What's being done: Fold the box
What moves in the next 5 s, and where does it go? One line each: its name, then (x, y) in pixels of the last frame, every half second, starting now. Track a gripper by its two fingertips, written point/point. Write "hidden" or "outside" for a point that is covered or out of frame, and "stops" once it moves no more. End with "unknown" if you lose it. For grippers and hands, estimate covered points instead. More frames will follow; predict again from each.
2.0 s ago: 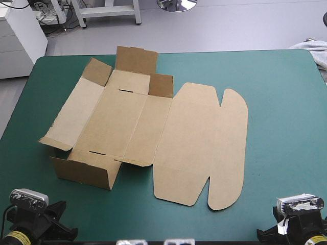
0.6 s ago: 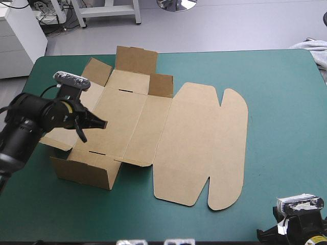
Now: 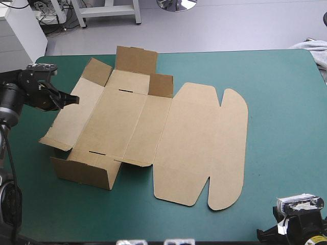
brown cardboard box: (152, 130) (152, 130) (152, 130) (152, 130) (152, 130) (154, 130) (155, 130) (155, 130) (153, 135) (157, 136) (172, 148)
left gripper: (61, 103)/(62, 106) (44, 113)/(44, 116) (46, 114)/(45, 118) (57, 116)/(49, 120) (69, 122)/(57, 125) (83, 122)/(70, 125) (81, 120)/(75, 121) (81, 120)/(77, 119) (82, 113)/(78, 111) (93, 94)/(90, 92) (123, 87)/(122, 83)

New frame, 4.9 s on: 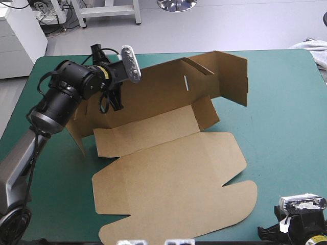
brown cardboard box: (167, 144) (189, 158) (190, 162) (191, 165) (191, 166) (191, 166) (191, 166) (189, 168) (185, 168) (184, 168) (183, 168)
left gripper: (113, 84)/(112, 81) (153, 95)/(152, 92) (159, 101)/(158, 97) (164, 106)/(164, 102) (166, 108)/(166, 104) stops
right gripper: (275, 207)/(278, 206) (275, 207)/(278, 206) (276, 175)/(279, 173) (278, 143)/(280, 139) (270, 98)/(271, 94) (256, 84)/(257, 81) (250, 91)/(252, 87) (253, 100)/(255, 97) (254, 106)/(255, 103) (249, 115)/(250, 111) (240, 127)/(240, 123)

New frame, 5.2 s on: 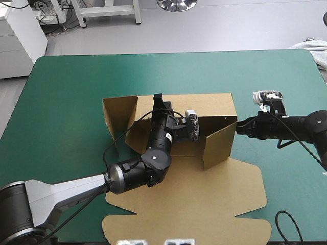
brown cardboard box: (182, 168) (182, 168) (182, 168) (184, 167) (189, 166) (194, 166) (203, 167) (206, 166) (206, 165) (206, 164) (194, 163)
left gripper: (168, 107)/(168, 103) (168, 107)/(168, 103) (168, 107)/(168, 103) (168, 106)/(168, 102) (170, 106)/(170, 102) (176, 110)/(176, 103) (190, 122)/(189, 106) (183, 118)/(178, 95) (161, 103)/(150, 73) (139, 87)/(122, 52) (75, 75)/(70, 63)
right gripper: (236, 132)/(236, 128) (235, 134)/(235, 130) (232, 136)/(242, 128) (226, 130)/(239, 123) (227, 121)/(239, 118) (231, 117)/(240, 115) (233, 116)/(238, 114) (234, 115)/(238, 113) (236, 114)/(240, 112) (237, 113)/(241, 111) (228, 112)/(231, 110)

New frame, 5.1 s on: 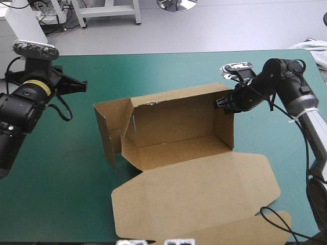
brown cardboard box: (192, 163) (183, 158) (184, 162) (184, 162) (184, 162) (183, 158) (182, 144) (180, 130) (181, 128) (178, 126) (178, 124)
left gripper: (61, 73)/(59, 67) (34, 91)/(32, 86) (36, 97)/(34, 93) (38, 100)/(36, 96) (42, 103)/(40, 98) (52, 103)/(50, 99) (72, 95)/(70, 91) (92, 88)/(91, 84) (105, 85)/(104, 82) (110, 87)/(110, 83) (113, 89)/(113, 86)
right gripper: (225, 112)/(229, 110) (214, 101)/(218, 100) (209, 107)/(221, 105) (214, 76)/(230, 75) (216, 77)/(231, 77) (215, 104)/(228, 102) (222, 92)/(231, 91) (228, 81)/(234, 79) (231, 79)/(235, 77) (222, 75)/(227, 74) (218, 72)/(223, 71)

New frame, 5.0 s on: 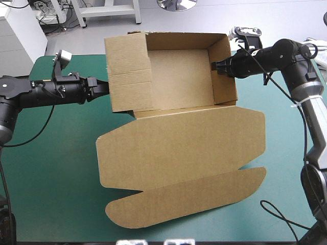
brown cardboard box: (178, 124) (173, 127) (175, 132) (174, 134) (165, 137) (161, 145) (159, 155) (162, 167) stops
left gripper: (113, 89)/(113, 86) (121, 88)/(121, 85) (123, 92)/(123, 88) (124, 94)/(122, 90) (118, 95)/(113, 97) (113, 101)/(108, 104) (110, 110)/(104, 111) (117, 122)/(112, 122) (121, 125)/(115, 125) (133, 122)/(112, 122) (127, 102)/(107, 104)
right gripper: (218, 72)/(223, 71) (209, 72)/(214, 71) (206, 76)/(211, 75) (204, 78)/(209, 77) (199, 82)/(204, 81) (197, 90)/(202, 89) (197, 102)/(202, 101) (198, 117)/(203, 116) (198, 122)/(203, 121) (193, 118)/(209, 114) (192, 97)/(209, 94)

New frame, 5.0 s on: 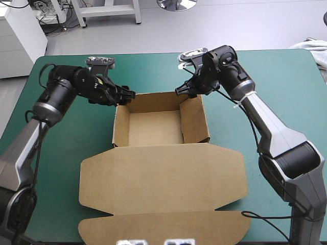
brown cardboard box: (162, 169) (162, 169) (162, 169) (162, 169) (171, 166) (226, 146) (275, 141) (289, 156) (289, 159) stops
left gripper: (128, 102)/(108, 104) (95, 105)/(79, 104) (66, 121)/(54, 117) (59, 177)/(52, 176) (61, 201)/(60, 201) (62, 207)/(65, 208) (63, 208)/(66, 209) (63, 208)/(66, 209) (62, 208)/(66, 209) (60, 208)/(63, 209) (61, 211)/(65, 212)
right gripper: (192, 97)/(208, 94) (196, 100)/(212, 96) (198, 105)/(215, 101) (195, 118)/(207, 115) (202, 117)/(208, 116) (267, 96)/(272, 96) outside outside outside outside (292, 144)/(302, 143)

